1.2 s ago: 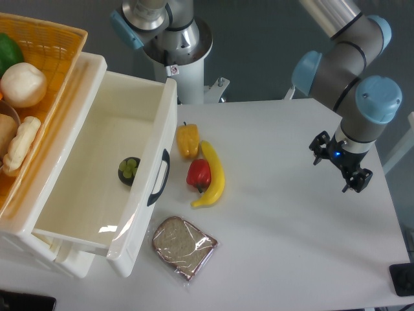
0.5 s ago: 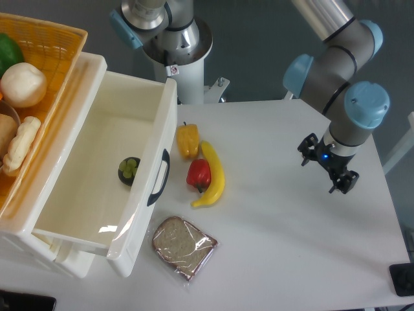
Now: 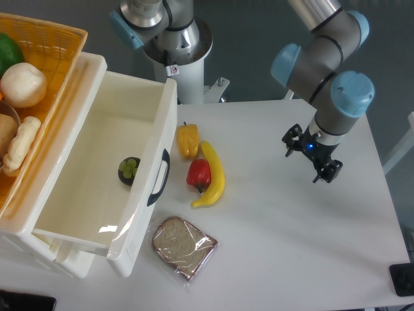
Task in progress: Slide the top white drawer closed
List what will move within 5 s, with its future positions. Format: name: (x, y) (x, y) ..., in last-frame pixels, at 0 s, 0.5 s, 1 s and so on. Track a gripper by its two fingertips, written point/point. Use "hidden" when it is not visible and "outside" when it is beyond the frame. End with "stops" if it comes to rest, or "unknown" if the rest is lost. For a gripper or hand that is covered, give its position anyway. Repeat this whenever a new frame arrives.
white drawer with black handle: (109, 170) (109, 170) (109, 170) (108, 170) (104, 169) (100, 168) (90, 165) (71, 161) (50, 158) (48, 157) (45, 157)
dark mangosteen with green cap: (130, 171) (130, 171) (130, 171) (129, 171) (125, 169) (121, 168) (111, 166) (94, 162) hidden hidden hidden
gripper: (314, 178)/(289, 154) (286, 187)/(259, 169) (235, 189)/(230, 187) (195, 183)/(195, 183) (178, 182)/(178, 182) (166, 174)/(166, 174) (159, 168)/(159, 168) (135, 165)/(135, 165) (117, 162)/(117, 162) (114, 162)/(114, 162) (116, 165)/(114, 164)

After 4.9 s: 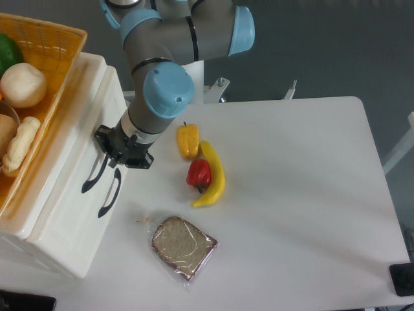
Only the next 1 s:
gripper: (111, 163)/(111, 163) (179, 178)/(147, 163) (276, 191)/(237, 180)

